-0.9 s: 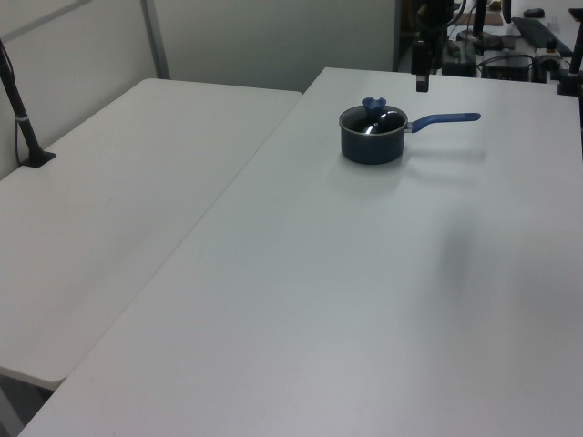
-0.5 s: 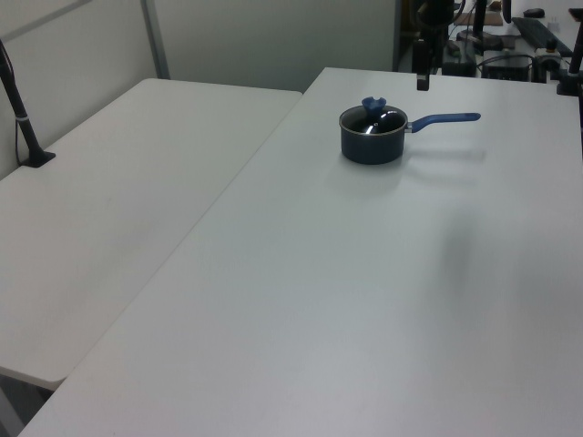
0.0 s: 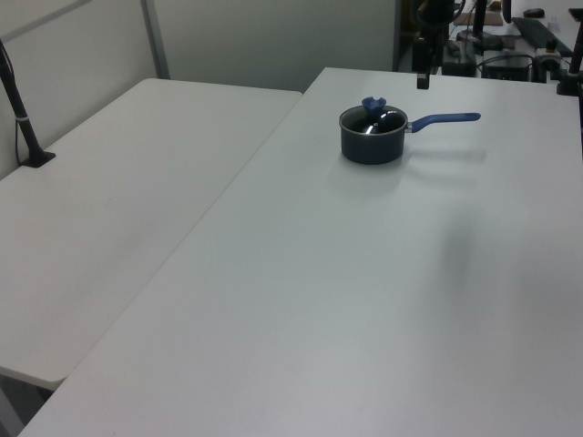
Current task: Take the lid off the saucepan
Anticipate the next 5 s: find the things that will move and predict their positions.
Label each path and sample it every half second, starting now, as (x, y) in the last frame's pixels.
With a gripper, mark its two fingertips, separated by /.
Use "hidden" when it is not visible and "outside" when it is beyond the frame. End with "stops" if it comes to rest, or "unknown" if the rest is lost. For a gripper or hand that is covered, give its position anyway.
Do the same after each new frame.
glass lid with blue knob: (373, 118) (373, 118) (373, 118) (373, 118) (373, 118) (373, 118) (373, 118) (374, 118) (374, 118) (376, 112) (380, 103)
gripper: (436, 67)/(423, 89) (437, 66)/(424, 87) (429, 58)/(414, 77) (410, 55)/(394, 70) (392, 71)/(376, 86) (387, 90)/(378, 107) (377, 98)/(367, 112) (375, 102)/(367, 115) (375, 103)/(367, 115) (378, 102)/(373, 112) (377, 82)/(372, 92)

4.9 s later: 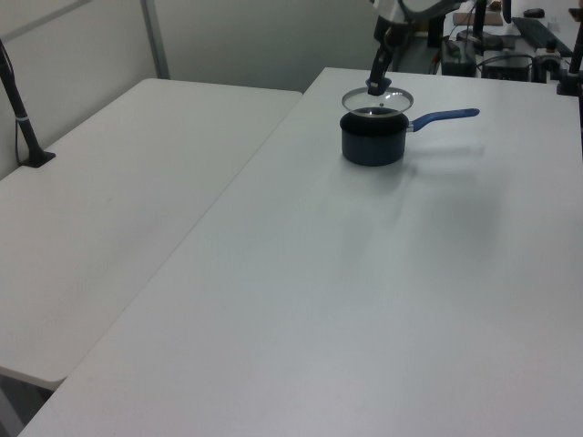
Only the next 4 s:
glass lid with blue knob: (378, 100) (387, 112) (405, 158) (412, 193) (411, 208) (409, 216) stops
gripper: (377, 85)/(372, 95) (384, 92)/(382, 103) (397, 141)/(398, 153) (404, 178)/(406, 192) (407, 195)/(408, 210) (408, 197)/(409, 213) (406, 166)/(406, 189) (426, 88)/(417, 110) unknown

